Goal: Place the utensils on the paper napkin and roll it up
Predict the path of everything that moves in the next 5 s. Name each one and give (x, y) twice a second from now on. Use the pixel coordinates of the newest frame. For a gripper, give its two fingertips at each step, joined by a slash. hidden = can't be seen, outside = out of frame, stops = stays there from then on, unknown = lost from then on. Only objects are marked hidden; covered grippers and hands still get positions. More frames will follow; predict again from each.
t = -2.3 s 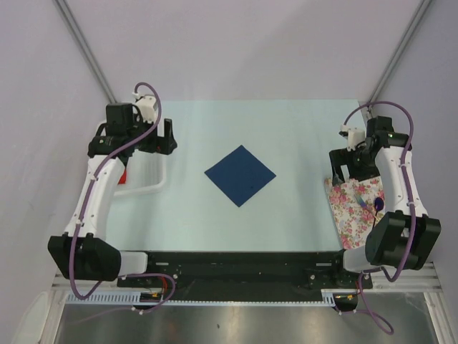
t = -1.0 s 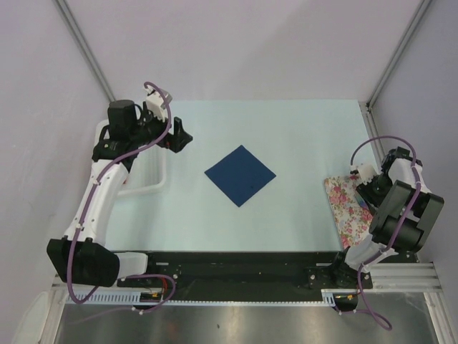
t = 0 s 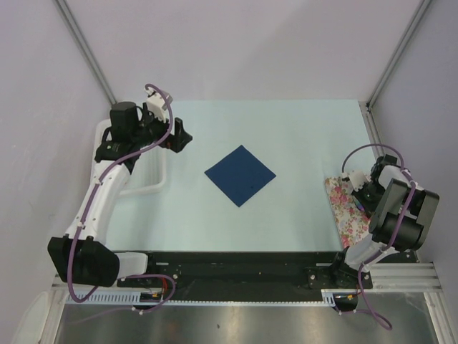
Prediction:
iridescent fork: (370, 214) (354, 179) (293, 166) (241, 164) (238, 165) stops
robot's left gripper: (172, 126)/(192, 137) (161, 128)/(184, 135) (152, 138)/(176, 140) (146, 149)/(171, 150) (149, 152)/(173, 153) (150, 154)/(174, 154) (151, 155)/(175, 155) (151, 154)/(175, 154) (151, 153)/(175, 154) (153, 152)/(177, 153) (160, 144)/(183, 146)
robot's right gripper: (370, 216)/(370, 216) (357, 172)/(357, 172) (278, 153)/(278, 153) (239, 154)/(239, 154) (239, 158)/(239, 158) (241, 158)/(241, 158) (239, 159)/(239, 159) (238, 160)/(238, 160) (233, 160)/(239, 161) (247, 140)/(261, 140) (344, 184)/(358, 189)

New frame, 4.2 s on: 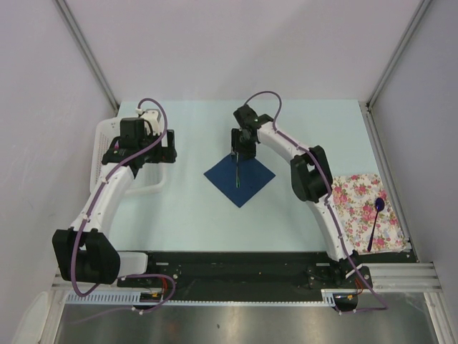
purple spoon: (375, 224) hidden hidden hidden hidden hidden (374, 211) (367, 206) (359, 197) (333, 176) (290, 184)
robot's left gripper: (151, 153)/(175, 154) (155, 148)/(178, 150) (162, 142)/(184, 144) (162, 137)/(185, 140) (162, 136)/(185, 140) (163, 136)/(185, 140) (163, 137)/(185, 140) (163, 136)/(185, 139) (166, 134)/(188, 139) (189, 126)/(204, 140) (229, 142)/(232, 172)
robot's right gripper: (233, 158)/(243, 159) (285, 142)/(301, 143) (360, 196)/(371, 200) (376, 213)/(383, 215) (377, 215)/(382, 216) (375, 206)/(388, 210) (372, 200)/(377, 202) (371, 199)/(371, 199) (365, 195)/(365, 195) (332, 161)/(332, 161) (262, 167)/(262, 167)

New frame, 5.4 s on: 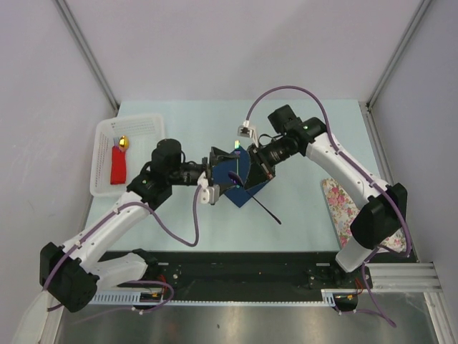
purple spoon: (255, 198) (259, 197) (263, 191) (260, 193) (258, 195) (258, 196) (258, 196) (264, 177) (264, 161) (252, 166) (246, 167)
robot's left gripper: (240, 159)/(237, 184) (236, 188)/(236, 188) (236, 182)/(236, 182) (233, 192)/(233, 192) (230, 200)/(230, 200) (230, 201)/(230, 201) (230, 201)/(230, 201) (219, 186)/(224, 185) (153, 120)/(176, 124) (153, 132)/(176, 131) (154, 134)/(177, 133)
robot's right gripper: (244, 188)/(244, 188) (243, 195)/(243, 193) (260, 151)/(272, 134) (249, 185)/(251, 167) (241, 198)/(241, 186) (242, 201)/(242, 194) (241, 198)/(241, 196) (240, 193)/(240, 193) (266, 146)/(266, 146) (250, 161)/(250, 161) (245, 157)/(245, 157)

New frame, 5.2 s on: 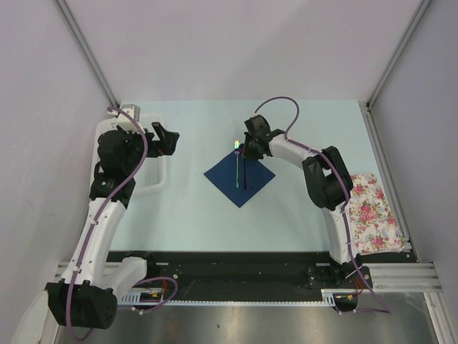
dark blue paper napkin: (240, 176) (240, 176) (240, 176) (240, 176) (240, 176) (240, 176) (240, 176) (240, 176) (240, 176) (240, 179) (240, 185)
robot's left gripper: (155, 134)/(177, 133) (155, 134)/(178, 134) (155, 135)/(178, 135) (161, 140)/(183, 144) (207, 175)/(217, 198) (234, 193)/(236, 212) (244, 201)/(243, 208) (244, 203)/(243, 209) (242, 205)/(242, 207) (242, 214)/(242, 214) (250, 213)/(250, 213)
robot's right gripper: (244, 158)/(244, 158) (244, 157)/(244, 157) (242, 158)/(243, 158) (240, 155)/(246, 157) (242, 145)/(259, 147) (260, 158)/(276, 162) (262, 158)/(277, 162) stops

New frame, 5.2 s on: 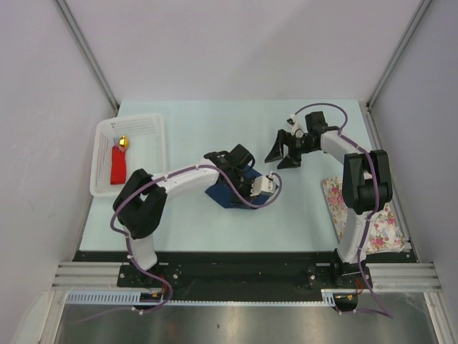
robot's left gripper: (249, 207)/(249, 207) (247, 197)/(247, 197) (247, 193)/(247, 193) (246, 190)/(246, 190) (244, 185)/(245, 190) (236, 183)/(239, 188) (240, 198)/(242, 198) (237, 203)/(237, 203) stops
robot's right gripper: (265, 161)/(277, 167) (261, 179)/(264, 182) (256, 187)/(259, 189) (252, 195)/(254, 197) (251, 202)/(252, 202) (252, 202)/(252, 202) (252, 202)/(252, 202) (252, 202)/(252, 202) (250, 202)/(250, 202) (249, 203)/(249, 203) (253, 200)/(253, 200)

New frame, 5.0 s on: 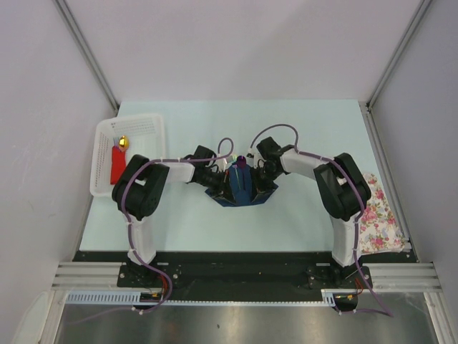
robot's left gripper: (235, 202)/(235, 202) (235, 202)/(235, 202) (235, 202)/(235, 202) (235, 202)/(235, 202) (239, 193)/(240, 193) (246, 195)/(246, 194) stops
robot's right gripper: (253, 200)/(253, 200) (254, 194)/(255, 194) (249, 202)/(249, 202) (251, 204)/(251, 204) (251, 204)/(251, 204) (251, 204)/(251, 204) (251, 204)/(251, 204) (256, 200)/(257, 200) (272, 184)/(285, 188) (259, 183)/(265, 189) (251, 182)/(259, 193)

